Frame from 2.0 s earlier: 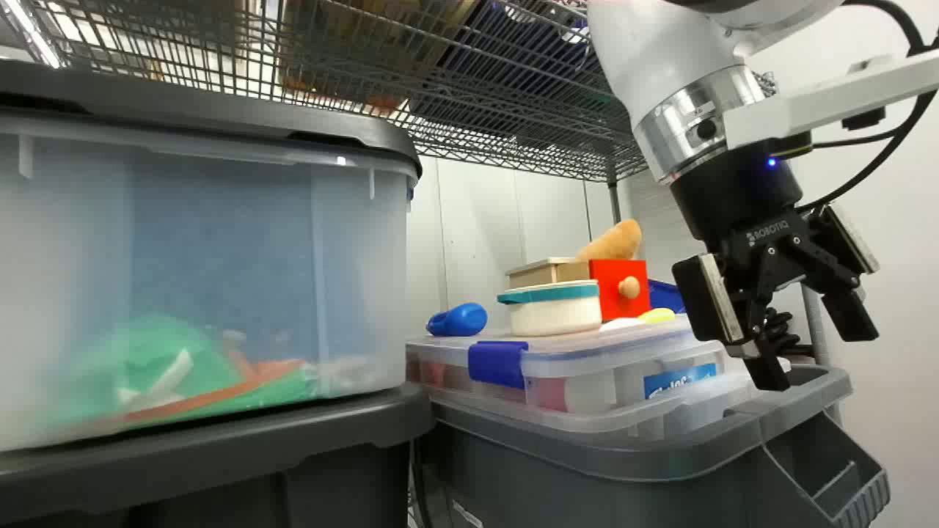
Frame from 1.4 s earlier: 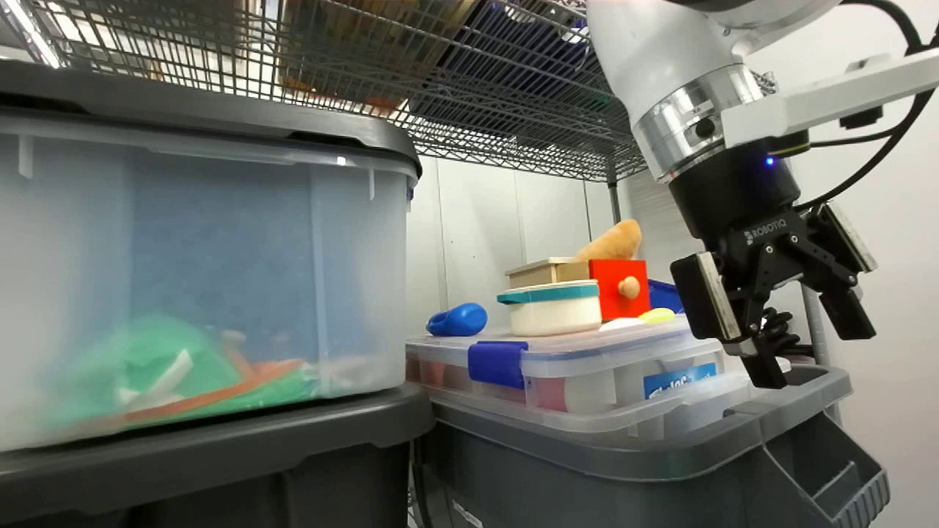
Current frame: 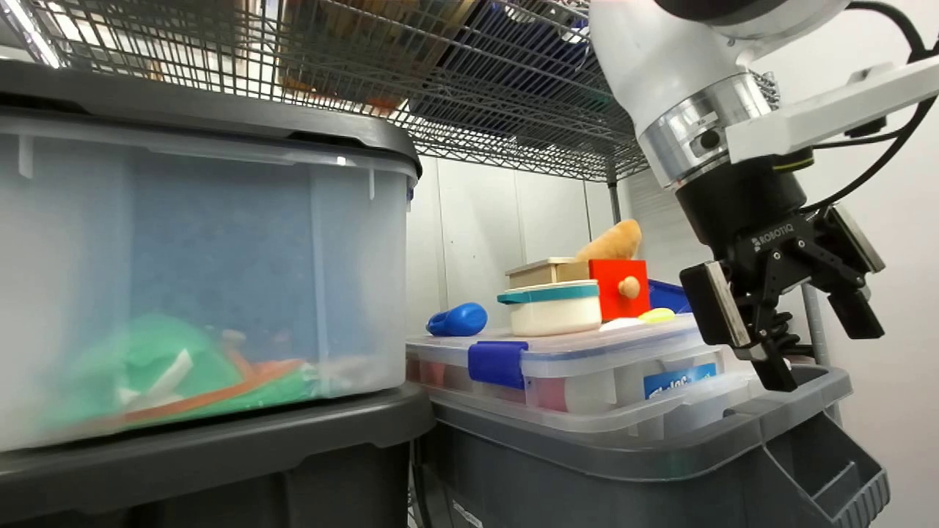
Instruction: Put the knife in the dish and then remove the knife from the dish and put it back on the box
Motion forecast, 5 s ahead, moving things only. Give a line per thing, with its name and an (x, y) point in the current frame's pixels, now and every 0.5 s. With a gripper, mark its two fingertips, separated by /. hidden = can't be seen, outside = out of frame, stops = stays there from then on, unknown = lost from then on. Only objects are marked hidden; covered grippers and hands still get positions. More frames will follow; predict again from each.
gripper: (860, 338)/(781, 385) (841, 326)/(758, 367) (814, 313)/(733, 338) (768, 285)/(698, 298) (709, 243)/(649, 249) (690, 242)/(635, 247) (685, 270)/(638, 276) (677, 305)/(637, 316) (669, 313)/(630, 324) (666, 319)/(628, 330) (663, 320)/(632, 330)

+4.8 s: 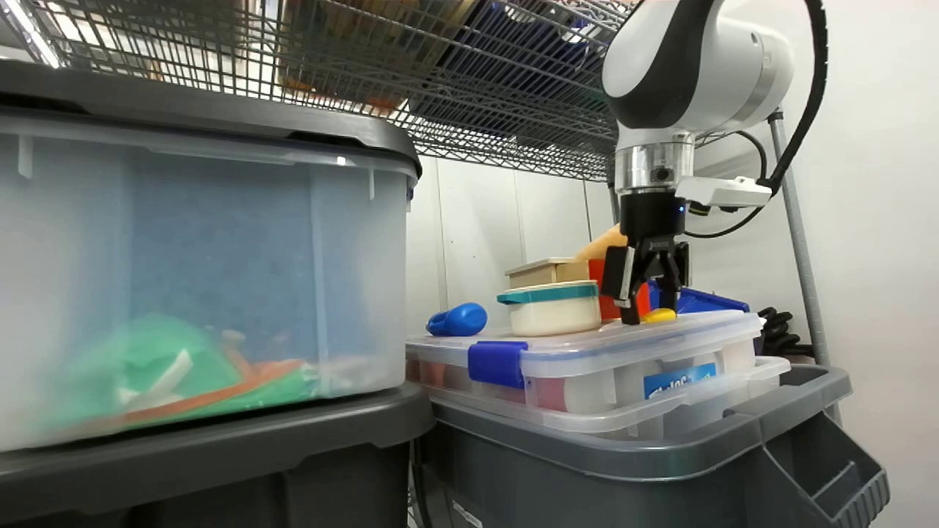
gripper: (664, 320)/(629, 331) (662, 320)/(635, 329) (660, 318)/(634, 326) (654, 308)/(627, 315) (654, 306)/(627, 313) (655, 303)/(624, 311) (660, 299)/(620, 309) (667, 300)/(616, 306) (673, 300)/(614, 306) (679, 307)/(614, 312) (681, 310)/(613, 314)

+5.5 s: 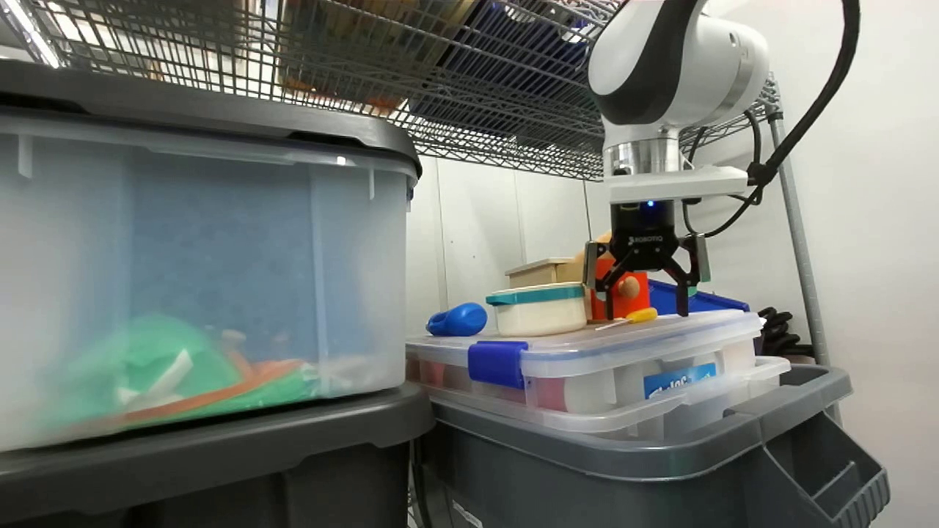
toy knife with yellow handle: (629, 320) (632, 318) (629, 318) (627, 318) (640, 312) (623, 289) (591, 264) (577, 254) (556, 274) (539, 279) (530, 279)
gripper: (678, 315)/(611, 318) (657, 318)/(617, 320) (633, 317)/(620, 318) (634, 317)/(621, 318) (644, 311)/(630, 312) (628, 286)/(615, 287) (596, 261)/(583, 262) (583, 251)/(571, 251) (562, 272)/(550, 272) (546, 279)/(535, 280) (532, 272)/(521, 272)

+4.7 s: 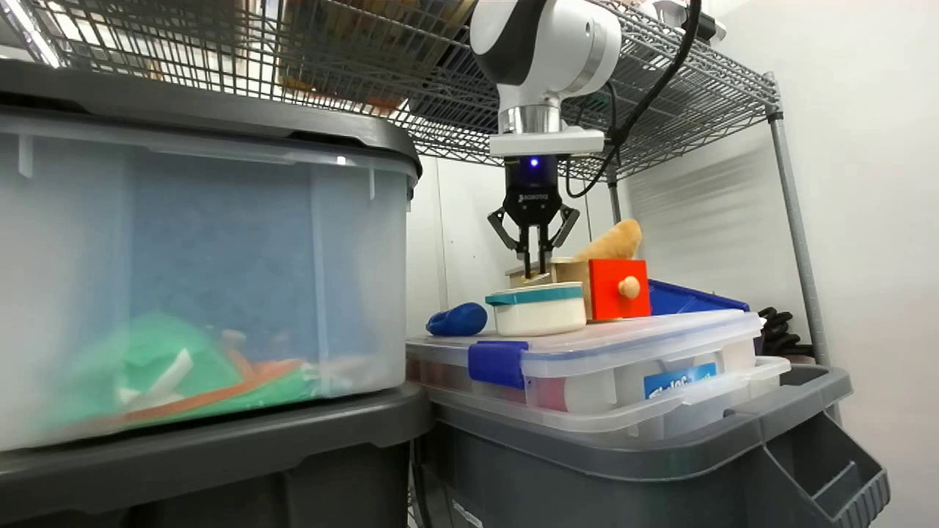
gripper: (541, 276)/(530, 277) (528, 271)/(517, 272) (523, 271)/(512, 271) (522, 275)/(511, 276) (521, 281)/(510, 282) (526, 275)/(515, 276) (535, 274)/(524, 274) (535, 271)/(524, 271) (533, 273)/(523, 273) (532, 280)/(521, 280) (534, 288)/(512, 289)

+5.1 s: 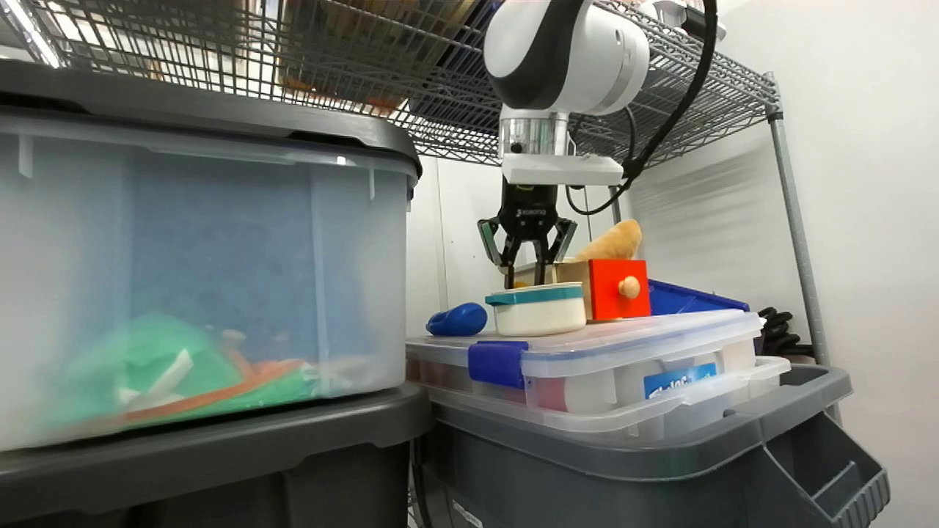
toy knife with yellow handle: (533, 293) (534, 293) (534, 293) (534, 293) (534, 293) (534, 293) (535, 293) (537, 292) (539, 290) (541, 283) (543, 270)
gripper: (536, 287)/(510, 288) (548, 268)/(493, 271) (549, 253)/(494, 255) (552, 258)/(496, 259) (557, 264)/(501, 267) (562, 281)/(506, 285) (558, 286)/(509, 290) (542, 293)/(524, 295) (539, 289)/(525, 290) (538, 271)/(525, 272) (544, 259)/(530, 259)

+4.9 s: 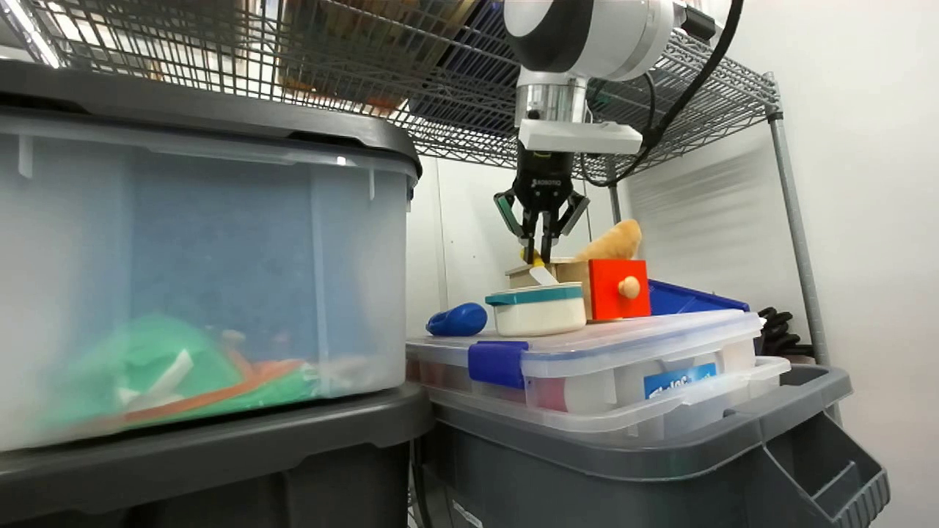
toy knife with yellow handle: (543, 273) (543, 260) (555, 266) (570, 273) (596, 276) (627, 290) (649, 301) (660, 311) stops
gripper: (543, 261)/(529, 261) (543, 247)/(530, 248) (547, 248)/(534, 248) (566, 262)/(552, 264) (590, 261)/(576, 263) (624, 278)/(609, 280) (647, 288)/(633, 290) (656, 304)/(641, 306) (659, 313)/(640, 316) (673, 300)/(620, 307) (673, 271)/(608, 279)

